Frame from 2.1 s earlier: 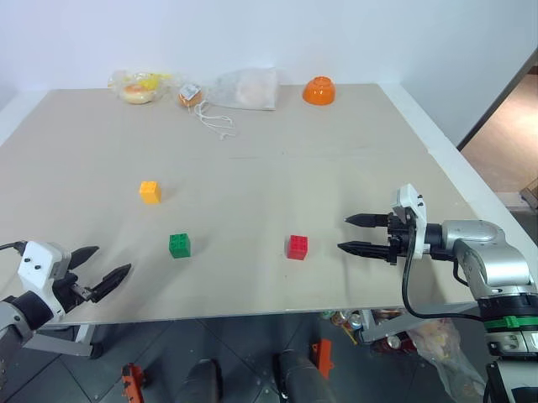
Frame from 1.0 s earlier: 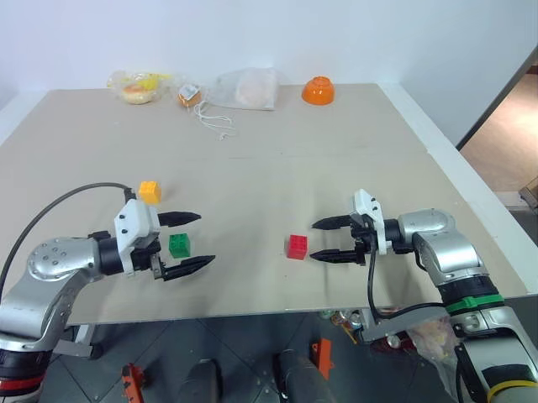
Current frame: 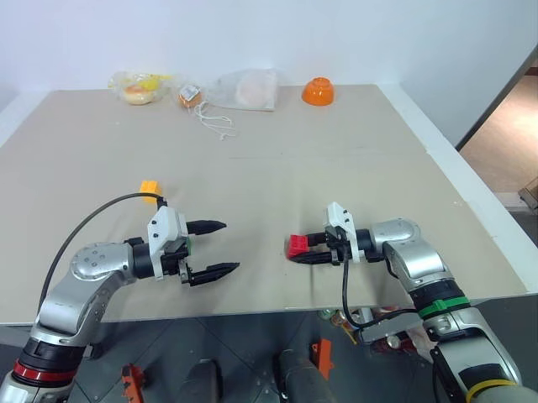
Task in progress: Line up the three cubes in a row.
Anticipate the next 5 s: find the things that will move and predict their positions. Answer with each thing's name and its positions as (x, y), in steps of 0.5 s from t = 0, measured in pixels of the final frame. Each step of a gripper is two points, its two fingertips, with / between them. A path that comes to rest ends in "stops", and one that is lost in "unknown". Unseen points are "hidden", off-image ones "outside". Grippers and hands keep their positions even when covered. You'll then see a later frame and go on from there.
red cube block: (298, 246) (298, 238) (294, 229) (292, 232) stops
green cube block: (180, 245) (180, 245) (179, 245) (177, 245) (175, 246) (178, 245) (176, 245) (182, 240) (210, 228) (236, 228) (247, 232)
left gripper: (227, 225)/(240, 264) (207, 229)/(223, 265) (197, 224)/(215, 259) (177, 226)/(197, 259) (143, 237)/(164, 268) (145, 240)/(162, 269) (162, 233)/(176, 258) (181, 237)/(191, 249) (208, 223)/(217, 238) (235, 222)/(242, 239) (245, 225)/(252, 242)
right gripper: (297, 239)/(290, 259) (297, 231)/(290, 250) (291, 220)/(287, 242) (294, 211)/(292, 236) (313, 186)/(312, 214) (299, 179)/(301, 211) (299, 188)/(299, 221) (301, 189)/(301, 221) (310, 199)/(310, 230) (327, 205)/(324, 234) (329, 206)/(324, 234)

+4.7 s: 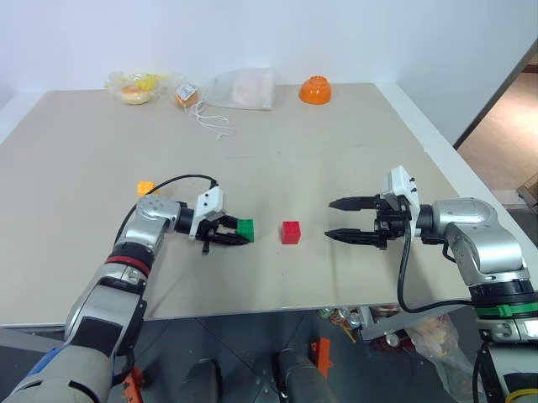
red cube block: (291, 233) (291, 233) (282, 232) (274, 231) (281, 232) (284, 232) (284, 232) (285, 232) stops
green cube block: (245, 230) (249, 233) (240, 233) (232, 233) (239, 233) (242, 233) (242, 233) (243, 233) (242, 233) (242, 233) (246, 232)
yellow cube block: (147, 192) (147, 192) (137, 196) (128, 200) (137, 196) (139, 194) (140, 194) (144, 192) (176, 206) (191, 227) (204, 238)
left gripper: (243, 224)/(250, 241) (247, 226)/(254, 243) (213, 226)/(220, 250) (186, 236)/(196, 263) (142, 226)/(170, 236) (127, 211)/(161, 215) (123, 199)/(155, 203) (134, 193)/(156, 195) (169, 204)/(187, 213) (187, 223)/(201, 238) (202, 232)/(213, 249)
right gripper: (329, 205)/(324, 233) (330, 207)/(324, 234) (318, 197)/(314, 225) (298, 168)/(291, 196) (285, 168)/(279, 197) (281, 169)/(276, 198) (284, 171)/(278, 199) (286, 172)/(280, 200) (297, 181)/(292, 209) (305, 184)/(300, 212) (314, 190)/(309, 218)

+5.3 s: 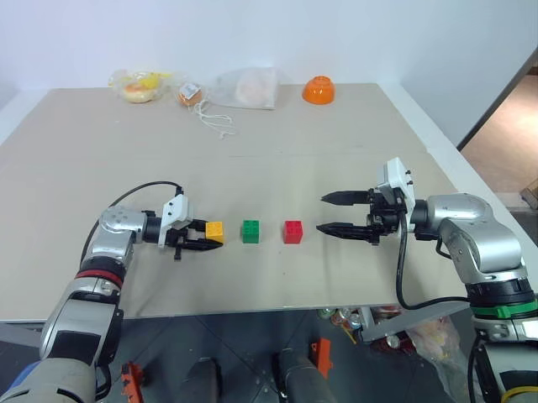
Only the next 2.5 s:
yellow cube block: (214, 233) (214, 231) (209, 230) (202, 230) stops
left gripper: (213, 227)/(224, 243) (214, 220)/(223, 242) (211, 215)/(218, 242) (207, 212)/(211, 243) (157, 217)/(175, 238) (123, 228)/(153, 239)
right gripper: (321, 199)/(316, 228) (326, 199)/(321, 226) (330, 197)/(325, 224) (332, 192)/(327, 220) (329, 195)/(320, 219) (327, 211)/(316, 230)

